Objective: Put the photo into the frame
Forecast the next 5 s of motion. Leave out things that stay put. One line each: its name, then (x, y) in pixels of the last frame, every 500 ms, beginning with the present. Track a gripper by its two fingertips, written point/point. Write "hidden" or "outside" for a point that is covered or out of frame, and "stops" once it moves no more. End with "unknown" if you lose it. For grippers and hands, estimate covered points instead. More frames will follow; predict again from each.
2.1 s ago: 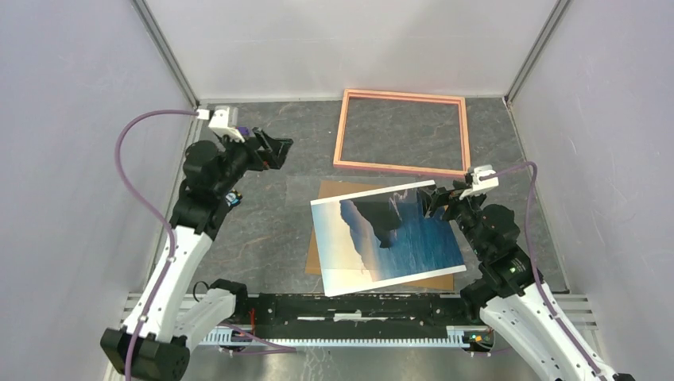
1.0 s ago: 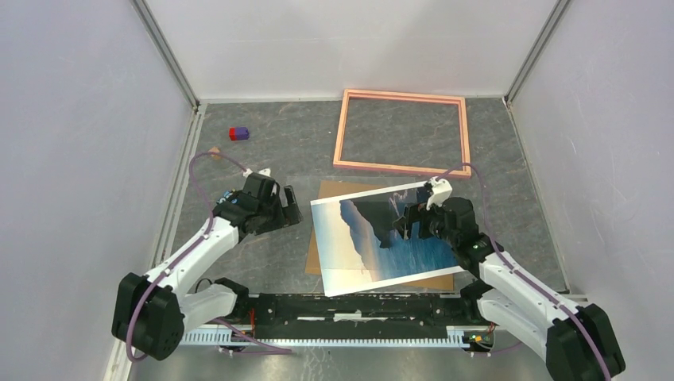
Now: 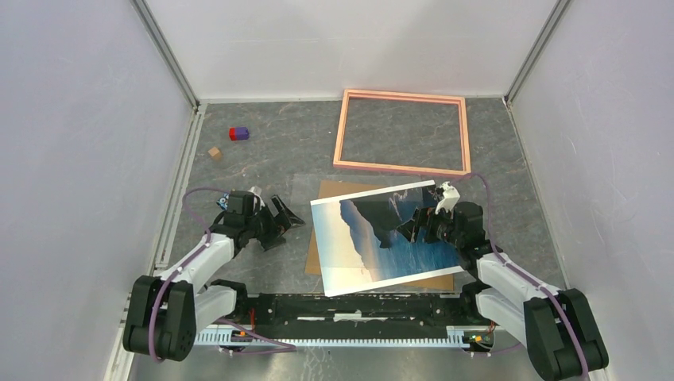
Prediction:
clear plastic sheet: (360, 229) (362, 228) (364, 229) (368, 228) (370, 224) (371, 217) (371, 212) (362, 203) (354, 191) (352, 179) (351, 166)
robot's left gripper: (286, 239)/(304, 223) (290, 236)/(305, 221) (295, 242)/(304, 227) (300, 236)/(304, 225) (304, 233)/(307, 224) (310, 224)/(312, 219) (311, 218)/(311, 218) (308, 204)/(308, 204) (303, 189)/(303, 189) (307, 169)/(307, 169) (299, 130)/(299, 130)
robot's right gripper: (398, 228)/(418, 224) (400, 227)/(421, 223) (402, 226)/(423, 221) (402, 226)/(424, 221) (403, 226)/(424, 221) (401, 226)/(423, 221) (403, 228)/(425, 223) (410, 213)/(435, 209) (408, 213)/(432, 210) (406, 217)/(429, 214) (417, 184)/(442, 185)

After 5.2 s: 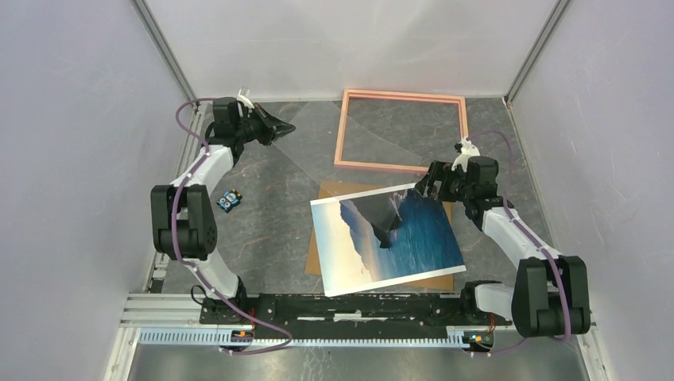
clear plastic sheet: (351, 160) (350, 158) (353, 160) (356, 162) (357, 160) (355, 138) (368, 131) (381, 124) (387, 125) (394, 127) (398, 130)
robot's left gripper: (294, 127)/(294, 127) (288, 139)/(288, 139) (291, 150)/(291, 150) (297, 156)/(297, 156) (294, 172)/(297, 158) (289, 179)/(302, 161) (290, 173)/(303, 156) (297, 172)/(309, 155) stops
robot's right gripper: (417, 185)/(440, 187) (396, 182)/(411, 190) (393, 183)/(400, 195) (396, 180)/(398, 188) (400, 183)/(400, 183) (400, 145)/(400, 145) (416, 136)/(416, 136) (428, 126)/(428, 126) (432, 128)/(432, 128) (436, 130)/(436, 130) (439, 138)/(439, 138)

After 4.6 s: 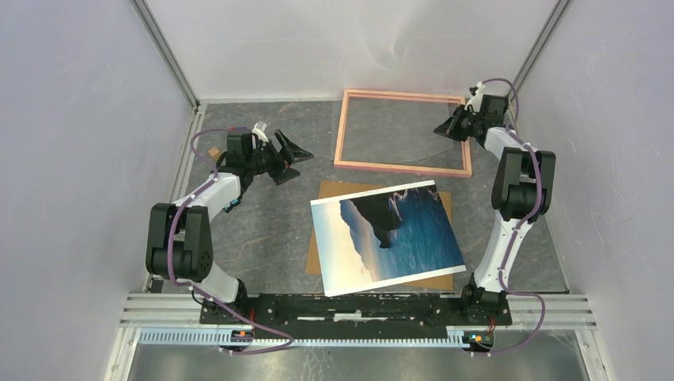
robot's right gripper: (437, 131)/(437, 131) (439, 139)/(439, 139) (441, 138)/(441, 138) (445, 140)/(445, 140) (445, 141)/(445, 141) (446, 142)/(446, 142) stops

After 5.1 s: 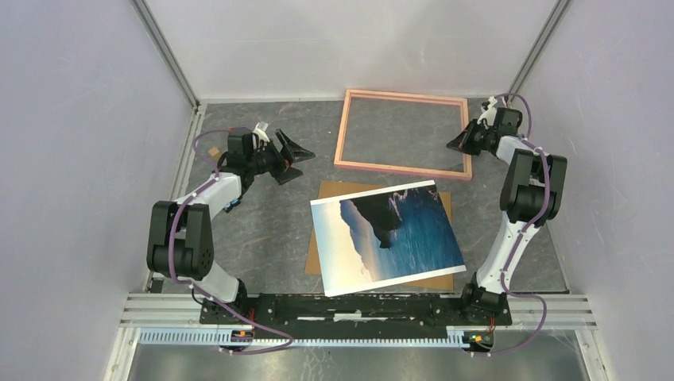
clear plastic sheet: (403, 135) (403, 135) (403, 135) (403, 135) (402, 135) (402, 133) (402, 128) (401, 123) (401, 110) (396, 86) (377, 87)
robot's right gripper: (449, 146)/(449, 146) (449, 147)/(449, 147) (449, 149)/(449, 149) (446, 147)/(451, 150) (443, 153)/(450, 158) (446, 155)/(446, 155) (442, 148)/(442, 148) (440, 145)/(440, 145) (443, 124)/(443, 124) (406, 108)/(406, 108) (400, 100)/(400, 100)

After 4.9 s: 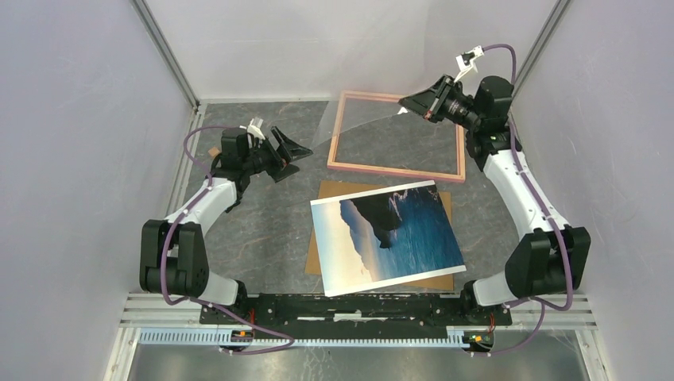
clear plastic sheet: (376, 80) (380, 120) (387, 125) (395, 129) (396, 131) stops
robot's right gripper: (401, 101)/(401, 101) (410, 131)/(410, 131) (428, 142)/(428, 142) (433, 145)/(433, 145) (434, 147)/(434, 147) (437, 149)/(437, 149) (438, 150)/(438, 150) stops

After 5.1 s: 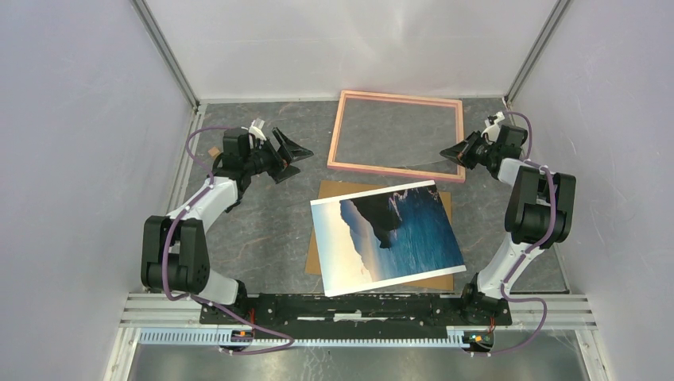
robot's left gripper: (300, 169)/(312, 154) (300, 169)/(312, 154) (300, 169)/(312, 153) (300, 169)/(312, 153) (300, 169)/(312, 153) (300, 168)/(312, 153) (300, 168)/(312, 152) (301, 168)/(312, 153) (304, 167)/(323, 155) (322, 152)/(340, 141) (334, 153)/(351, 143)
robot's right gripper: (443, 152)/(443, 152) (443, 153)/(443, 153) (442, 154)/(442, 154) (441, 153)/(441, 153) (440, 152)/(440, 152) (439, 147)/(439, 147) (441, 146)/(448, 149) (462, 154)/(479, 159) (462, 154)/(476, 159) (461, 156)/(475, 162) (454, 156)/(467, 163)

